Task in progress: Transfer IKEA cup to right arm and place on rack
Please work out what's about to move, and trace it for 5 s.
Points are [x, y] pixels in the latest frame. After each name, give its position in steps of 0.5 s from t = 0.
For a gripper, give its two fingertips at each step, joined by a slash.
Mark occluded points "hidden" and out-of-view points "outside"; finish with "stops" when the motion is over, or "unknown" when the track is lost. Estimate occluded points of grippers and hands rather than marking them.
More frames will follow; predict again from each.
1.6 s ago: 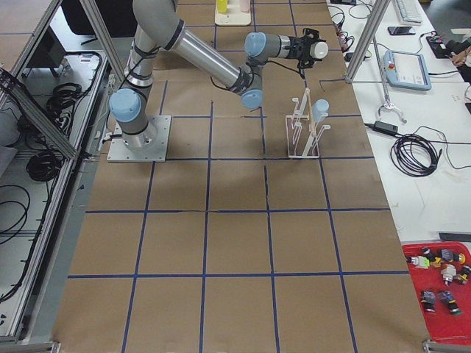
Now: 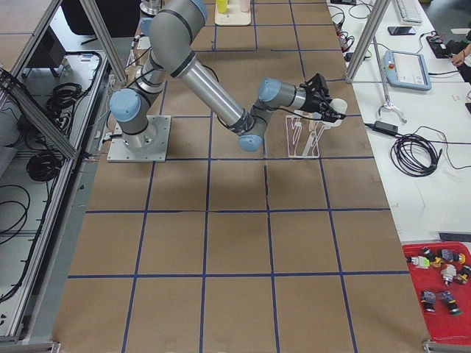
white cup: [335, 113] [332, 118] [329, 124] [326, 130] [324, 132] stops
robot's left gripper: outside/[276, 1] outside/[262, 1] outside/[259, 1] outside stops
robot's right gripper: [340, 104]/[345, 116] [340, 111]/[344, 123] [337, 114]/[341, 126] [335, 114]/[339, 128] [336, 110]/[341, 127] [345, 93]/[351, 110] [334, 80]/[339, 99] [300, 69]/[302, 88] [263, 68]/[265, 85] [261, 58]/[262, 73] [260, 48]/[261, 63]

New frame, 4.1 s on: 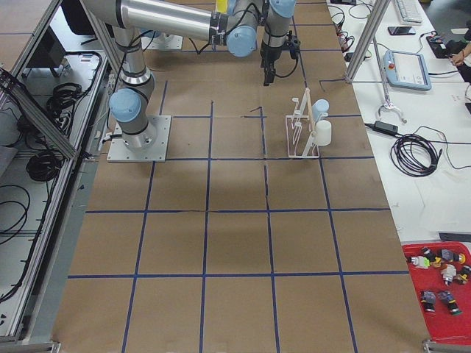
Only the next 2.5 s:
robot's right gripper: [261, 67]/[263, 84] [261, 54]/[262, 69] [260, 48]/[261, 63] stops

